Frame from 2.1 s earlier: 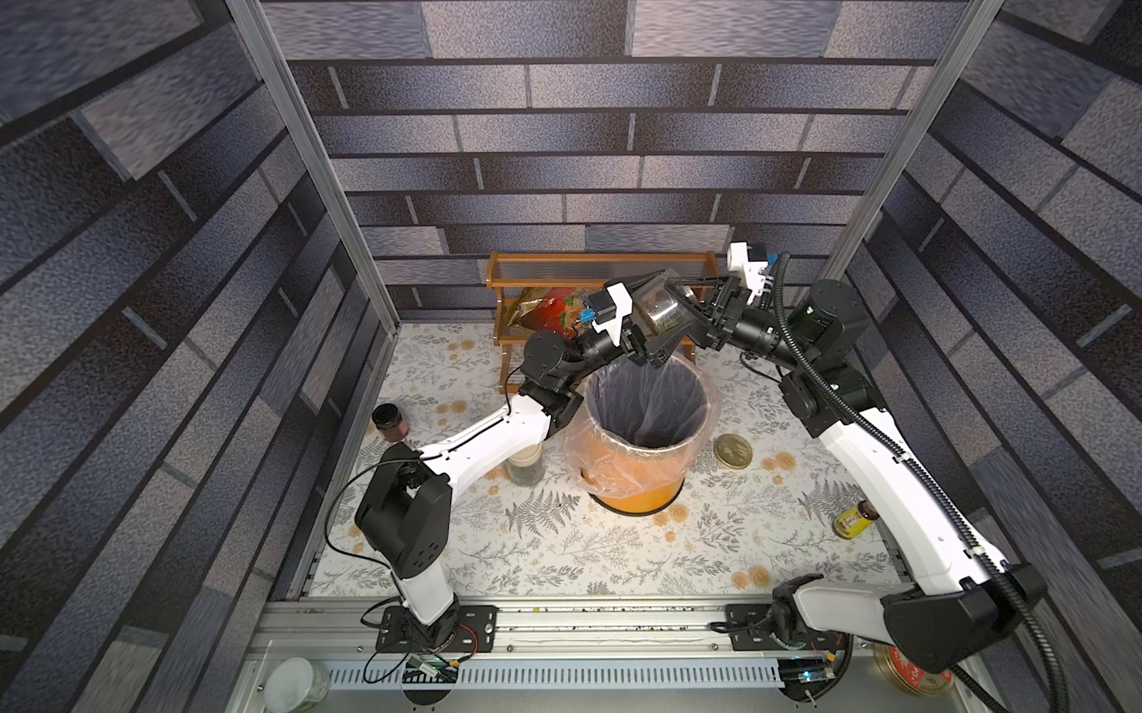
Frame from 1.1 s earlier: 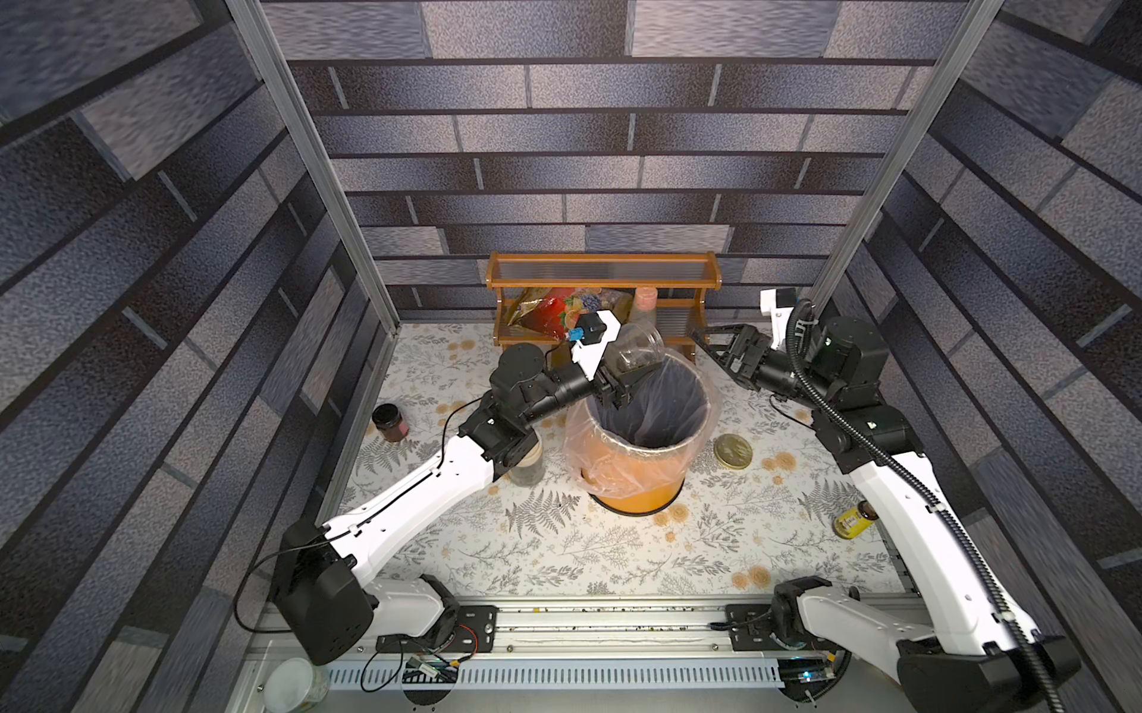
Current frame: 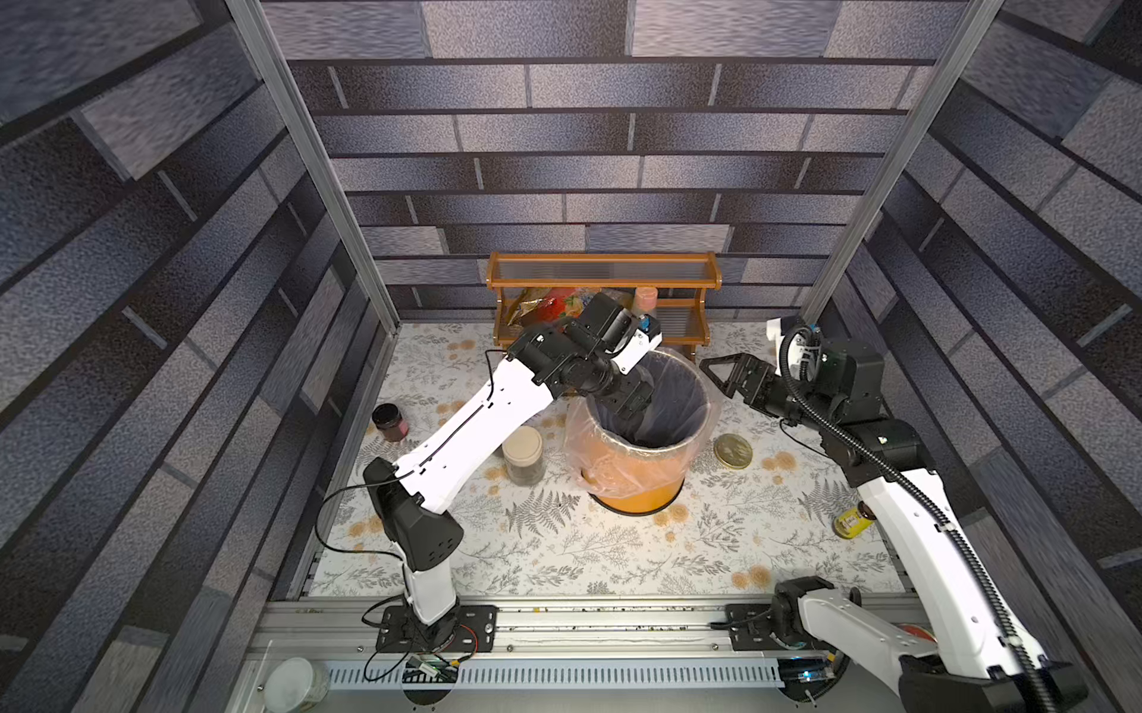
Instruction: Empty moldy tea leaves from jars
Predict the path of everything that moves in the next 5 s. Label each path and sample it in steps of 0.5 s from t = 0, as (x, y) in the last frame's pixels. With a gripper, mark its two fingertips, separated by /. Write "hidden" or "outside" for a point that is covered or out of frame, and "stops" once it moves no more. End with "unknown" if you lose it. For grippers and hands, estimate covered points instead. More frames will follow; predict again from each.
short clear glass jar: (632, 387) (647, 368) (671, 312) (700, 311) (716, 316) (718, 319) (721, 323) (730, 387) (738, 447) (735, 479) (724, 485)
left gripper: (641, 414)/(625, 385) (658, 391)/(636, 364) (691, 332)/(658, 310) (721, 332)/(687, 311) (735, 339)/(701, 314) (733, 345)/(695, 312) (732, 351)/(689, 310) (658, 367)/(617, 343) (588, 383)/(548, 374) (541, 393)/(501, 395) (511, 404)/(475, 409)
right gripper: (701, 362)/(703, 369) (705, 360)/(705, 370) (717, 340)/(712, 362) (727, 304)/(716, 326) (730, 289)/(723, 317) (725, 293)/(720, 321) (721, 298)/(717, 324) (727, 361)/(730, 390) (730, 422)/(739, 453) (720, 462)/(729, 489) (706, 464)/(717, 491)

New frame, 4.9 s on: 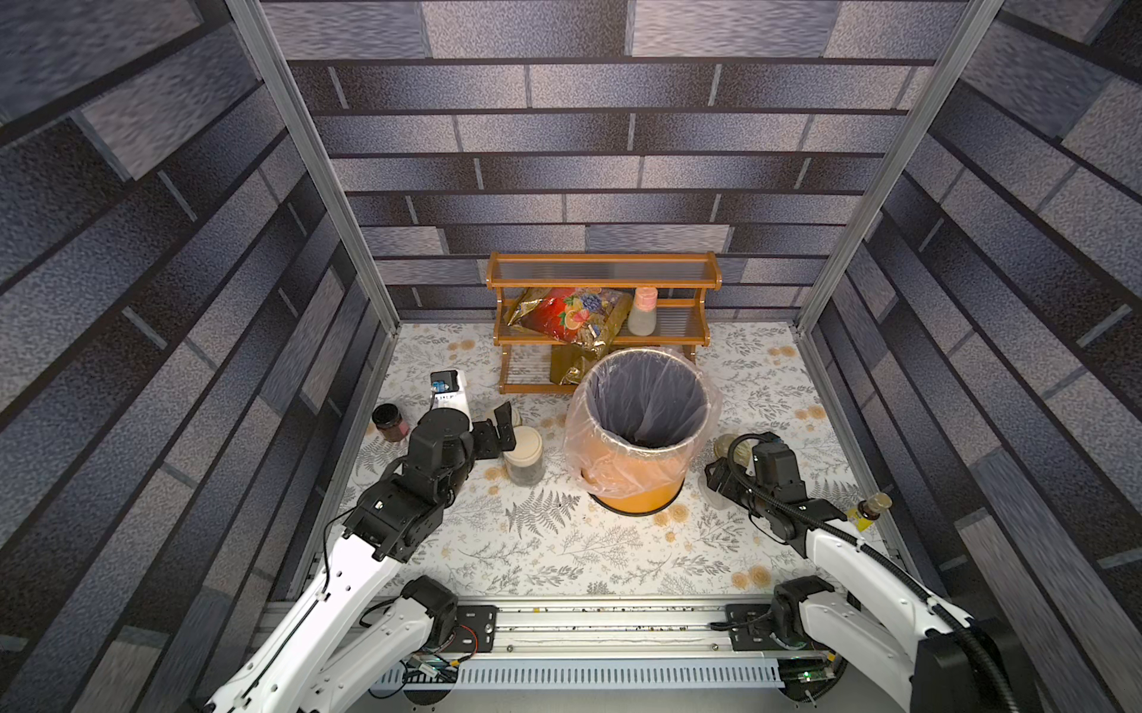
tall glass jar with tea leaves: (525, 460) (525, 460) (525, 460) (525, 460) (525, 460) (529, 470) (535, 488) (537, 491) (549, 489) stops
beige jar lid: (523, 444) (523, 444) hidden hidden hidden hidden hidden (536, 474) (547, 473) stops
left gripper: (510, 403)/(475, 408) (513, 415)/(480, 418) (525, 432)/(490, 432) (542, 451)/(502, 449) (549, 466)/(507, 461) (550, 480)/(509, 474) (558, 497)/(513, 489) (563, 487)/(510, 478) (571, 492)/(523, 479) stops
right gripper: (707, 465)/(717, 492) (705, 456)/(713, 481) (713, 446)/(720, 473) (725, 437)/(732, 466) (733, 420)/(742, 453) (729, 401)/(742, 435) (720, 392)/(737, 424) (718, 390)/(736, 424) (714, 391)/(732, 424) (709, 393)/(729, 425) (705, 395)/(725, 423)

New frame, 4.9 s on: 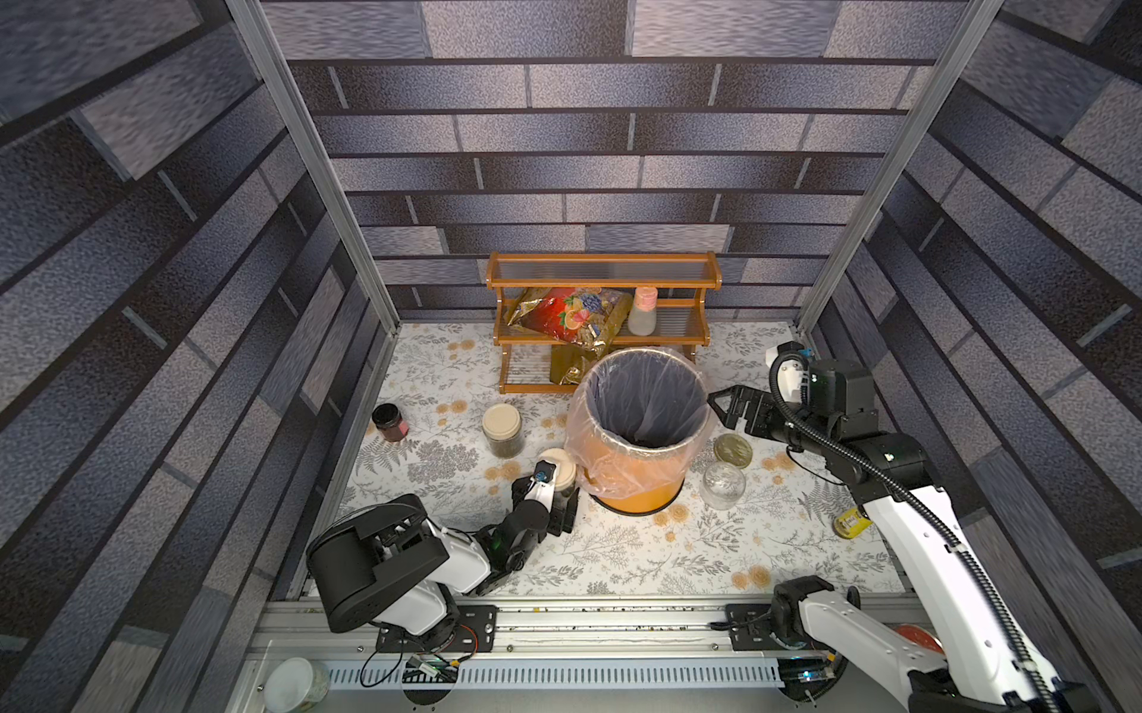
tall glass jar with tea leaves: (557, 483) (543, 482) (538, 472) (572, 424) (606, 376) (631, 343) (642, 330) (644, 334) (655, 340) (664, 340) (670, 340)
beige jar lid: (555, 467) (541, 466) (536, 454) (567, 399) (597, 343) (621, 305) (634, 291) (644, 294) (660, 299) (674, 299) (682, 298)
left gripper: (576, 488)/(534, 476) (565, 488)/(518, 478) (563, 480)/(514, 470) (597, 436)/(560, 422) (631, 392)/(606, 374) (656, 359)/(637, 340) (667, 344)/(646, 327) (663, 349)/(644, 332) (673, 362)/(655, 342) (683, 363)/(661, 345) (692, 362)/(663, 346)
right gripper: (707, 396)/(728, 426) (701, 394)/(715, 416) (692, 389)/(701, 403) (671, 372)/(681, 375) (651, 354)/(661, 348) (636, 336)/(647, 324) (628, 318)/(640, 307) (629, 315)/(641, 304) (639, 319)/(649, 310) (648, 316)/(658, 310) (654, 314)/(664, 310)

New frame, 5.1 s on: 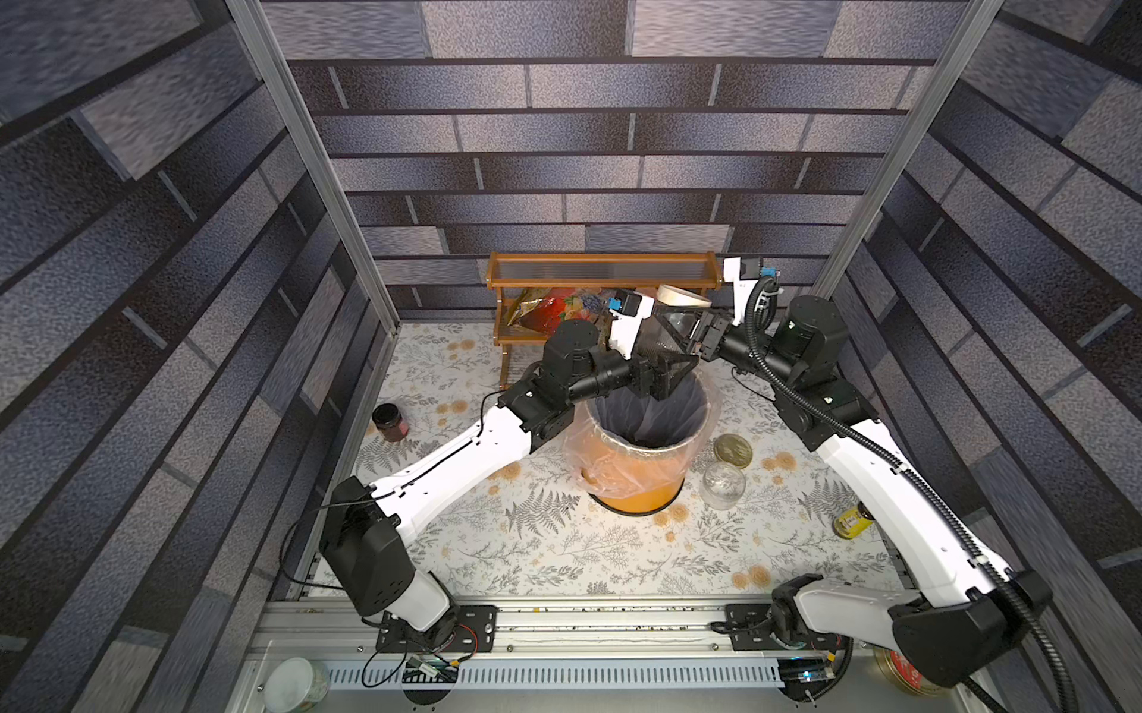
tall glass jar with tea leaves: (671, 340) (671, 342) (656, 362) (648, 358) (642, 353) (644, 348) (646, 342) (649, 345) (649, 345) (648, 343) (643, 338)
beige jar lid: (683, 298) (683, 299) (675, 323) (667, 324) (664, 323) (671, 324) (672, 320) (674, 322) (672, 318) (670, 312) (666, 306)
left gripper: (694, 362)/(664, 346) (694, 364)/(664, 348) (672, 383)/(640, 362) (660, 380)/(630, 360) (657, 371)/(623, 349) (657, 369)/(617, 339) (657, 366)/(619, 333) (658, 368)/(622, 336) (665, 370)/(632, 345) stops
right gripper: (655, 314)/(666, 310) (657, 316)/(666, 312) (657, 317)/(667, 330) (657, 305)/(671, 333) (657, 299)/(671, 332) (658, 298)/(676, 335) (655, 298)/(678, 335) (659, 303)/(681, 337) (655, 302)/(677, 327) (650, 302)/(671, 317) (645, 315)/(665, 305)

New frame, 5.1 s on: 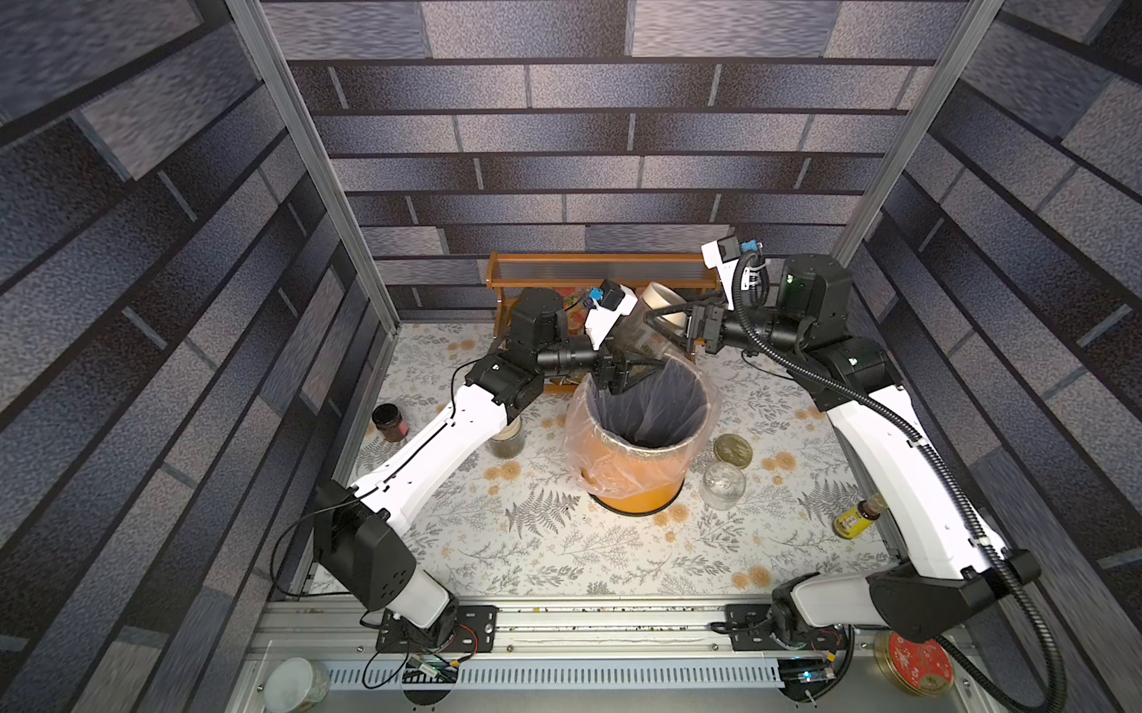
beige jar lid: (666, 305) (673, 316) (680, 316) (682, 313) (684, 310) (685, 309) (683, 310) (672, 307) (667, 292) (671, 293) (697, 334)
left gripper: (662, 364)/(633, 346) (655, 373)/(628, 348) (662, 364)/(626, 330) (657, 360)/(624, 327) (651, 357)/(622, 324) (650, 355)/(622, 323) (659, 360)/(627, 327) (661, 364)/(629, 344) (656, 355)/(626, 334) (652, 350)/(621, 328) (644, 352)/(613, 329)
right gripper: (644, 317)/(664, 303) (655, 303)/(674, 323) (660, 298)/(687, 332) (664, 294)/(690, 331) (667, 289)/(692, 330) (669, 287)/(694, 330) (666, 291)/(691, 328) (650, 296)/(675, 316) (645, 287)/(671, 291) (648, 287)/(674, 289) (678, 325)/(698, 337)

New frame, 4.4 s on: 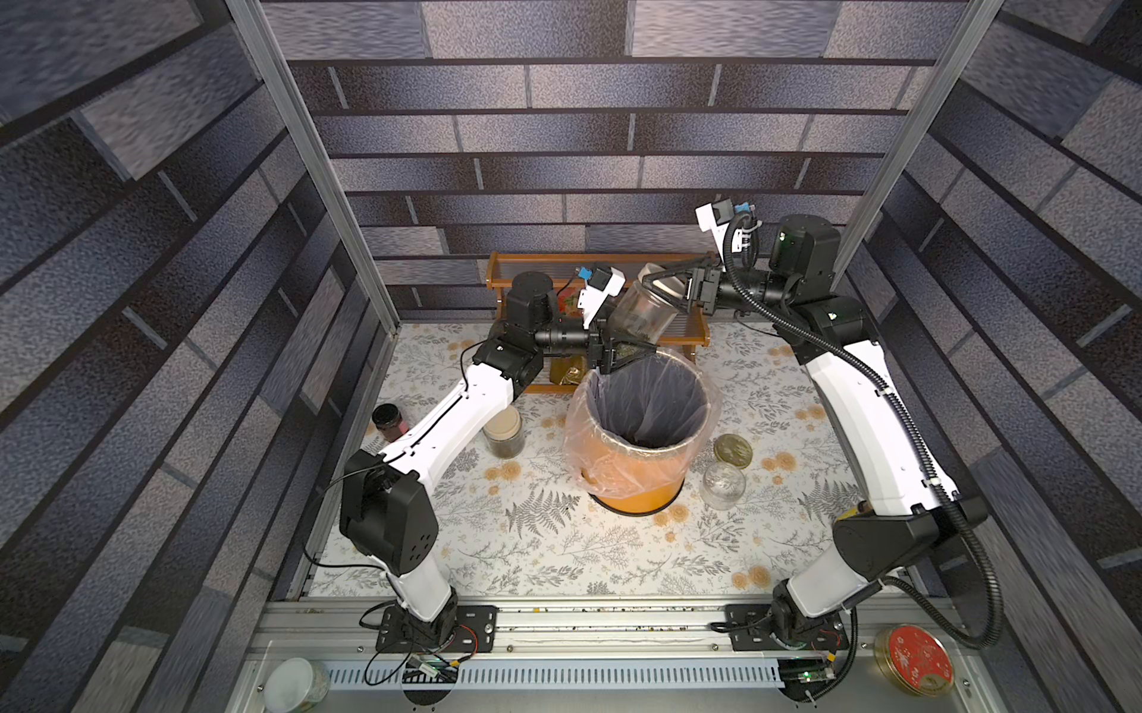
tall glass jar with tea leaves: (641, 316) (632, 318) (624, 320) (616, 323) (624, 336) (623, 344) (622, 348) (621, 348) (621, 337) (630, 326) (648, 323)
beige jar lid: (666, 285) (692, 326) (718, 367) (744, 408) (732, 422) stops
left gripper: (653, 349)/(623, 328) (645, 351)/(614, 329) (638, 353)/(606, 329) (630, 355)/(598, 330) (640, 366)/(606, 341) (635, 376)/(604, 346) (633, 380)/(603, 349) (633, 380)/(602, 349) (635, 370)/(603, 342) (649, 358)/(616, 333) (666, 358)/(634, 333)
right gripper: (642, 280)/(669, 280) (672, 317)/(693, 327) (702, 355)/(717, 375) (732, 392)/(740, 422) (726, 410)/(731, 436) (726, 403)/(730, 431) (728, 391)/(732, 420) (737, 366)/(736, 391) (733, 337)/(740, 368) (701, 333)/(699, 344) (669, 325)/(678, 332)

